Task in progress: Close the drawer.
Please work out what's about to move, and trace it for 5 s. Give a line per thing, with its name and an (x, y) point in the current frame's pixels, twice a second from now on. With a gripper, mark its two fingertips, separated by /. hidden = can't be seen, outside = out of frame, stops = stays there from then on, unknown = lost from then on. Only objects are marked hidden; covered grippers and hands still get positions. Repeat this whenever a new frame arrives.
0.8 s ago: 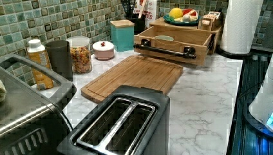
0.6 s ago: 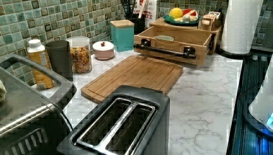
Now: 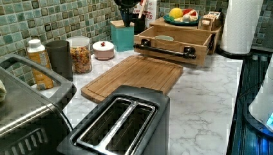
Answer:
wooden drawer with black handle: (174, 44) (174, 44) (174, 44) (174, 44) (174, 44) (174, 44) (175, 43) (176, 42) (179, 40) (182, 37) (184, 36)
black robot gripper: (126, 27)/(128, 27) (132, 39)/(134, 39) (142, 52)/(145, 51) (137, 55)/(140, 54) (141, 61)/(144, 61) (145, 65)/(148, 65) (151, 61)/(154, 60) (156, 57)/(159, 57) (160, 53)/(162, 53) (165, 48)/(167, 48) (168, 44)/(170, 44)

